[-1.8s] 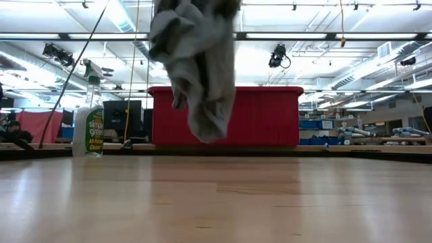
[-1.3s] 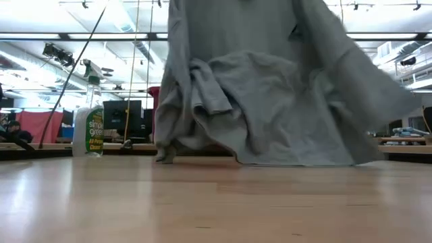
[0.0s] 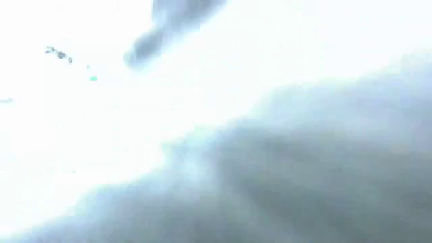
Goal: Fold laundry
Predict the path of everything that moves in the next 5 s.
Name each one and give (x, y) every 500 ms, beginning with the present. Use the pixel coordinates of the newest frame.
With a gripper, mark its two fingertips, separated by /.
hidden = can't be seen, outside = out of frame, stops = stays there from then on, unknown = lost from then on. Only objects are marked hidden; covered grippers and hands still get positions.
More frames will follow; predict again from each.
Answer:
gray T-shirt: (283, 172) (203, 145) (162, 169) (162, 169) (163, 169) (165, 168) (165, 169) (165, 169) (170, 168) (174, 167) (179, 166)
robot's left gripper: outside (131, 23)/(131, 23) (129, 55)/(135, 56) (159, 82)/(165, 76) (147, 145)/(153, 140) (103, 165)/(110, 165) (126, 128)/(133, 128) (105, 152)/(113, 150) (58, 154)/(64, 158) (95, 111)/(103, 108) (85, 164)/(99, 159)
robot's right gripper: outside (272, 48)/(272, 49) (252, 101)/(254, 102) (263, 88)/(266, 94) (285, 155)/(287, 156) (340, 161)/(342, 161) (324, 130)/(327, 131) (322, 158)/(324, 159) (352, 158)/(352, 158) (345, 134)/(346, 135) (340, 165)/(341, 165)

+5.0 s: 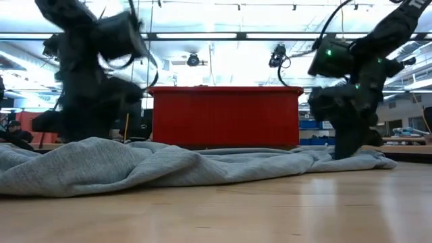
robot's left gripper: (85, 164)/(99, 159) (71, 142)/(81, 144) (78, 137)/(86, 137) (103, 153)/(120, 148) (95, 169)/(118, 162) (78, 158)/(99, 153) (88, 171)/(107, 165) (104, 168)/(105, 168) (103, 168)/(104, 168) (100, 170)/(100, 170) (99, 169)/(99, 169)
robot's right gripper: (340, 165)/(341, 165) (348, 168)/(349, 168) (343, 165)/(345, 166) (329, 152)/(335, 158) (324, 149)/(330, 154) (324, 146)/(331, 153) (323, 136)/(330, 144) (368, 154)/(379, 158) (359, 152)/(371, 154) (332, 150)/(338, 151) (326, 167)/(327, 168)

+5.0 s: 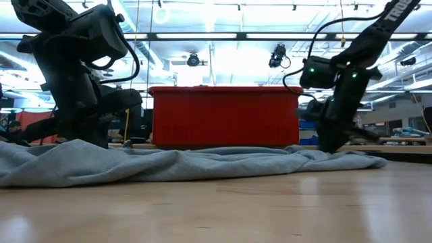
gray T-shirt: (180, 163) (189, 161) (182, 162) (180, 161) (172, 162) (169, 163) (168, 163) (168, 163) (167, 163) (179, 119) (206, 54)
robot's left gripper: (99, 169)/(99, 169) (98, 170)/(98, 170) (97, 171)/(97, 171) (95, 165)/(95, 165) (87, 163)/(87, 163) (82, 163)/(82, 163) (71, 164)/(78, 162) (64, 176)/(90, 168) (101, 160)/(101, 159) (111, 20)/(111, 19) outside
robot's right gripper: (326, 167)/(327, 168) (326, 159)/(327, 159) (327, 169)/(327, 169) (307, 143)/(307, 143) (324, 140)/(328, 140) (320, 121)/(332, 125) (341, 160)/(356, 164) (346, 168)/(348, 168) (318, 147)/(318, 147) (301, 53)/(301, 53) outside

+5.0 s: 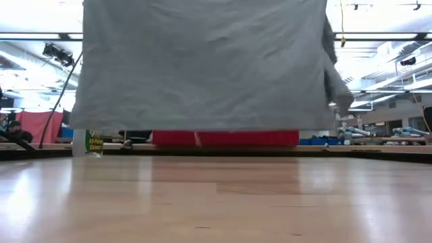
gray T-shirt: (206, 54) (214, 76) (223, 99) (230, 133) (228, 139) (237, 139) (227, 145) (231, 154) (231, 154) (231, 154) (257, 156)
robot's left gripper: outside (102, 3)/(102, 3) (112, 2)/(112, 2) (97, 92)/(97, 91) (31, 102)/(31, 102) (108, 91)/(108, 91) (125, 116)/(127, 116) (129, 122)/(138, 121) (155, 102)/(164, 95) (162, 155)/(174, 150) (149, 162)/(160, 158)
robot's right gripper: outside (306, 22)/(306, 22) (321, 29)/(321, 29) (388, 85)/(388, 85) outside (380, 106)/(380, 106) (344, 138)/(344, 138) (321, 127)/(328, 129) (307, 127)/(308, 128) (320, 164)/(320, 164) (335, 171)/(335, 171)

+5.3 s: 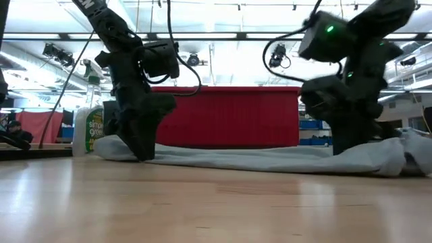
gray T-shirt: (273, 157) (297, 165) (297, 165) (297, 179) (297, 182) (297, 182) (297, 182) (297, 181) (283, 171) (224, 119) (206, 74)
robot's left gripper: (144, 160)/(151, 157) (173, 145)/(172, 138) (154, 131)/(158, 125) (118, 160)/(123, 155) (135, 142)/(142, 135) (150, 152)/(166, 137) (155, 162)/(173, 147) (161, 162)/(167, 158) (178, 142)/(178, 141) (188, 31)/(188, 30) outside
robot's right gripper: (347, 174)/(347, 174) (375, 131)/(378, 133) (356, 159)/(357, 159) (409, 200)/(410, 200) (272, 116)/(277, 120) (234, 135)/(249, 147) (220, 148)/(235, 161) (211, 154)/(222, 164) (213, 145)/(213, 145) (215, 55)/(215, 55) (228, 12)/(229, 13)

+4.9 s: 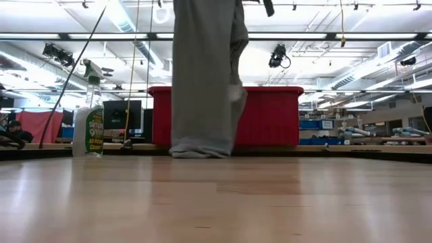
gray T-shirt: (207, 71) (202, 85) (198, 99) (193, 113) (202, 126) (208, 137) (203, 143) (200, 146) (200, 146) (200, 146) (207, 145)
robot's left gripper: outside (152, 51)/(152, 49) (135, 63)/(135, 61) (124, 79)/(125, 76) (115, 105)/(117, 104) (152, 126)/(153, 126) (146, 136)/(151, 136) (146, 120)/(152, 118) (161, 113)/(161, 108) (158, 161)/(157, 163) (158, 167)/(159, 168)
robot's right gripper: (229, 1)/(229, 1) (223, 60)/(224, 61) (232, 84)/(233, 85) (263, 99)/(263, 100) (243, 109)/(243, 110) (239, 125)/(239, 126) (231, 141)/(235, 145) (226, 110)/(232, 118) (230, 122)/(233, 128) (236, 137)/(234, 136) (248, 167)/(247, 167)

